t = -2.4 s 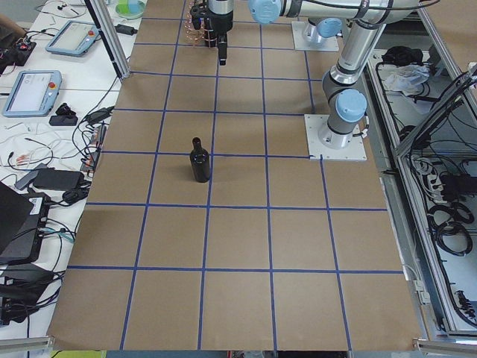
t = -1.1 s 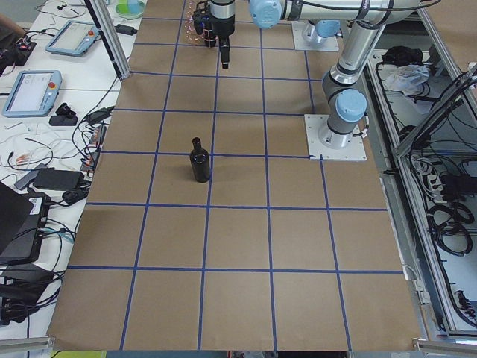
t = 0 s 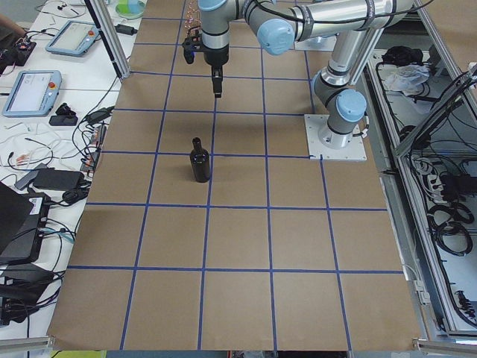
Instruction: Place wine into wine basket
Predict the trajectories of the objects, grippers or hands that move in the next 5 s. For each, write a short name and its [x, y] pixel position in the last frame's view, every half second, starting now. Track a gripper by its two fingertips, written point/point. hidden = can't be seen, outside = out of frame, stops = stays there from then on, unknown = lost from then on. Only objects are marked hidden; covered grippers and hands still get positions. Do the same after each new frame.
dark wine bottle: [200, 162] [200, 162] [200, 162] [200, 162] [200, 162] [199, 154] [199, 146] [198, 137] [208, 115] [221, 89] [232, 71]
robot's left gripper: [216, 109]/[217, 90] [204, 133]/[208, 113] [196, 149]/[201, 129] [195, 154]/[199, 134] [196, 156]/[199, 137] [197, 154]/[198, 146] [196, 153]/[198, 146] [196, 133]/[197, 126] [201, 94]/[201, 88] [215, 64]/[217, 59] [233, 59]/[234, 54]

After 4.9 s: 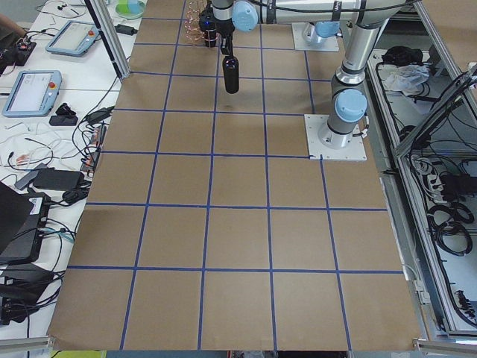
dark wine bottle: [230, 71] [236, 73] [242, 75] [248, 77] [249, 77] [250, 77] stops
robot's left gripper: [229, 59]/[230, 54] [239, 63]/[240, 58] [242, 64]/[243, 59] [245, 66]/[246, 61] [246, 66]/[247, 61] [247, 66]/[248, 61] [245, 66]/[249, 53] [238, 56]/[241, 42] [221, 60]/[221, 45] [220, 69]/[217, 54] [220, 71]/[219, 56]
robot's right gripper: outside outside outside outside outside outside outside outside outside [238, 10]/[244, 1] [241, 36]/[248, 26]

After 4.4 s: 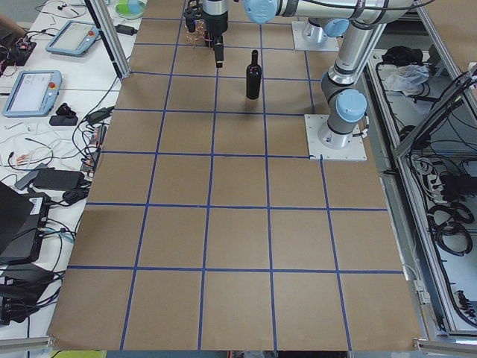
dark wine bottle: [253, 77] [253, 77] [253, 77] [253, 77] [253, 77] [253, 77] [253, 77] [252, 75] [251, 73] [251, 59] [253, 27]
robot's right gripper: [237, 6]/outside [240, 34]/[247, 24] [249, 50]/[257, 38] [250, 59]/[258, 47] [250, 62]/[256, 52] [252, 62]/[256, 56] [253, 63]/[256, 58] [253, 63]/[256, 59] [251, 60]/[254, 56] [249, 38]/[252, 34] [253, 9]/[255, 5]

